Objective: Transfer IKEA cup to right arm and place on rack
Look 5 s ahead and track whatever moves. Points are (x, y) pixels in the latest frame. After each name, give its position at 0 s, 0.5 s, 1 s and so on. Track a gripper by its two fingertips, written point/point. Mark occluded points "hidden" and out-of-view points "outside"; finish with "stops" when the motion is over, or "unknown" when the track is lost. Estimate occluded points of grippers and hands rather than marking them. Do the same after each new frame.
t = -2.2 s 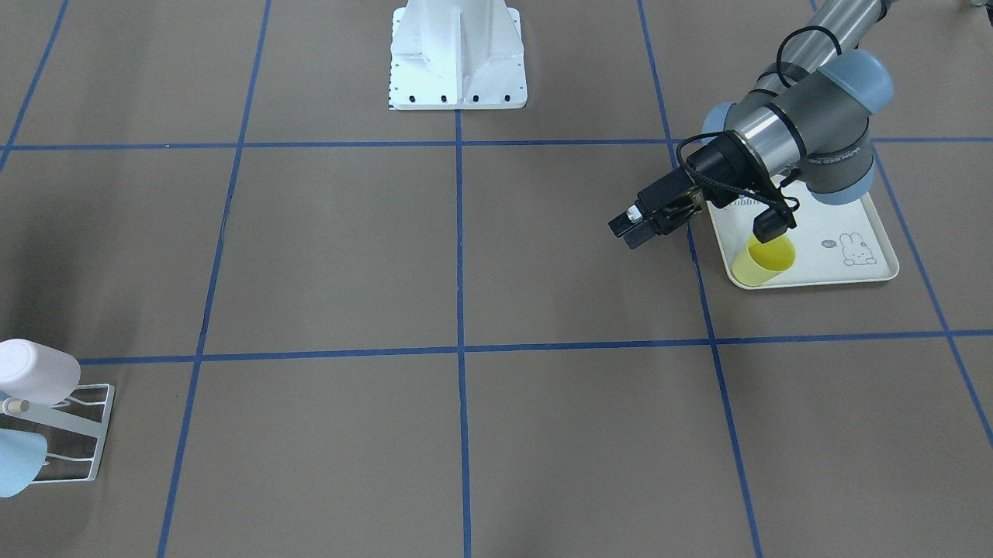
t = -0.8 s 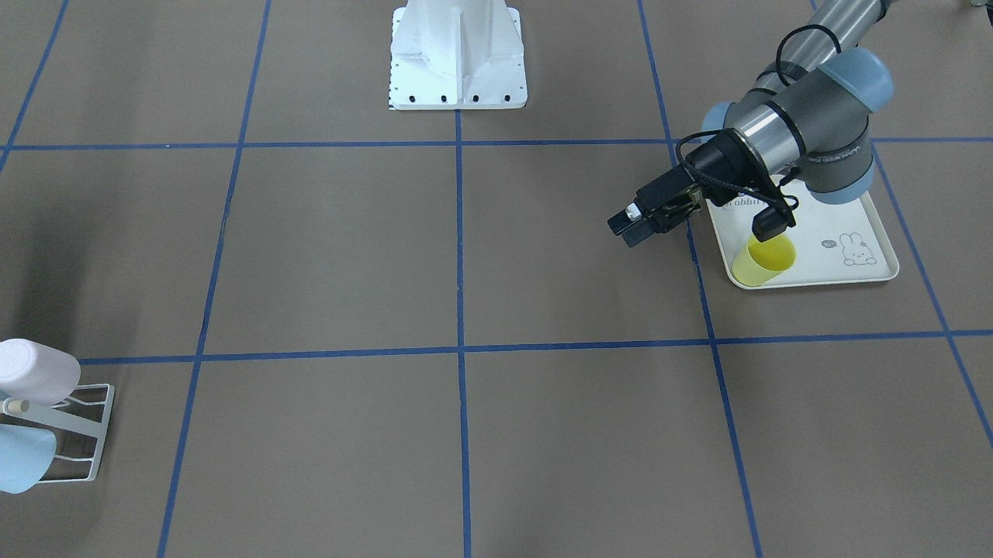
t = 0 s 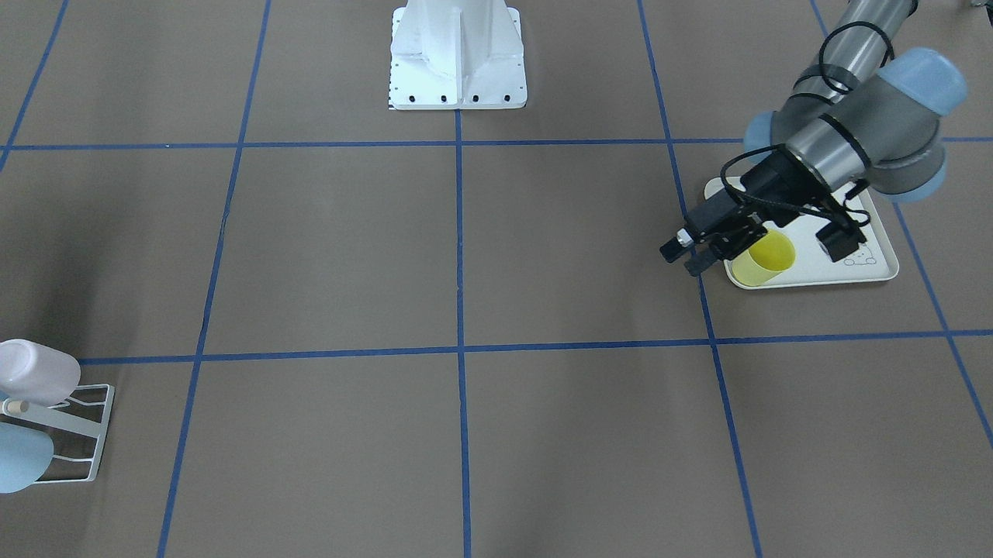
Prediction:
yellow cup: (763, 259) (763, 259) (763, 259) (763, 259) (763, 259) (759, 255) (742, 242) (725, 229) (698, 210) (629, 168) (560, 126)
robot's left gripper: (685, 271)/(662, 256) (840, 304)/(801, 292) (865, 291)/(820, 282) (835, 270)/(791, 263) (804, 250)/(760, 245) (801, 250)/(770, 249) (786, 250)/(784, 250) (770, 228)/(768, 228) (660, 205)/(659, 205) (580, 153)/(579, 153) (567, 136)/(566, 135)
robot's right gripper: outside outside outside outside outside outside outside outside (128, 360)/(67, 376) (288, 287)/(233, 305) (405, 173)/(373, 212)

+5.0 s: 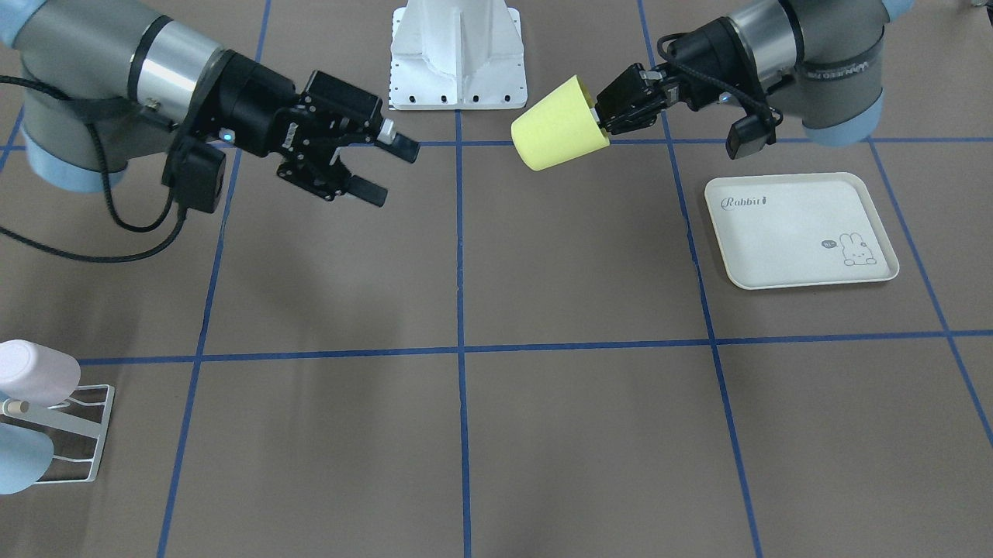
yellow cup: (559, 126) (552, 79) (546, 45) (540, 36) (533, 27) (531, 22) (532, 21) (518, 24) (494, 30) (479, 34) hidden
robot's left gripper: (567, 135)/(566, 135) (563, 92)/(563, 91) (539, 52)/(539, 51) (529, 35)/(529, 34) (526, 28)/(526, 28) (525, 29)/(526, 29) (526, 27)/(526, 26) (526, 35)/(535, 20) (557, 62)/(578, 34) (612, 93)/(641, 67) (650, 175)/(668, 148)
robot's right gripper: (407, 171)/(376, 210) (476, 53)/(467, 114) (506, 13)/(499, 83) (514, 4)/(508, 75) outside/(512, 69) outside/(515, 59) outside/(521, 54) outside/(519, 47) outside/(506, 43) (431, 49)/(434, 98) (231, 203)/(226, 240)

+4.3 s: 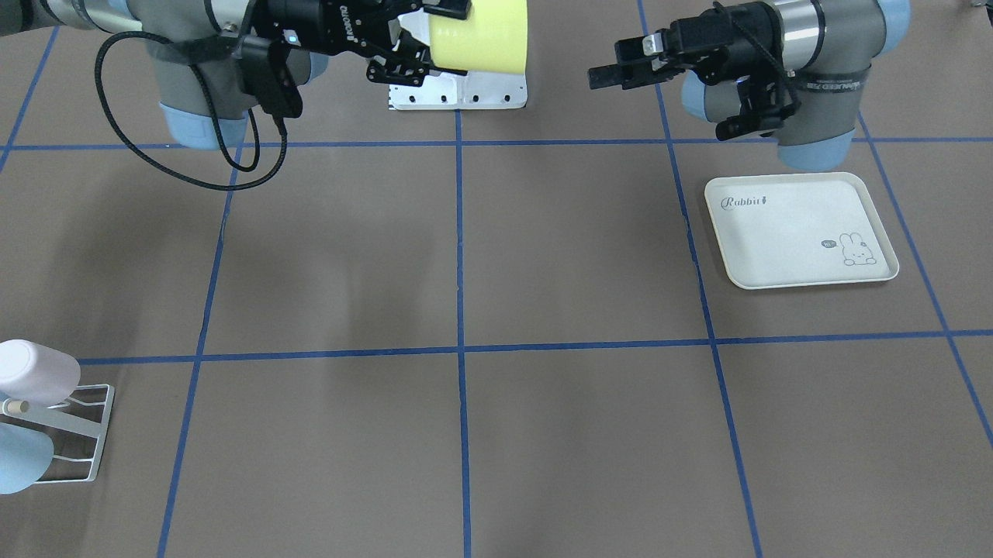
robot's left gripper: (589, 79)/(615, 53) (637, 138)/(663, 110) (712, 236)/(709, 213) (884, 310)/(853, 298) outside outside outside stops
robot's right gripper: (473, 11)/(474, 64) (319, 145)/(320, 187) (26, 275)/(8, 305) outside outside outside outside outside outside outside outside

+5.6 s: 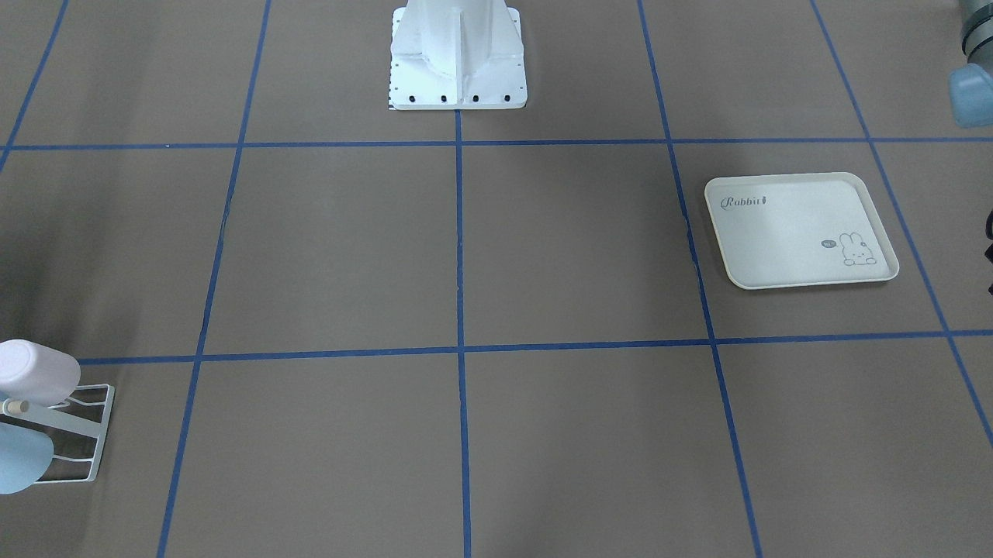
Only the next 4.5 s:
robot's left gripper: outside outside outside/(989, 288) outside outside outside stops

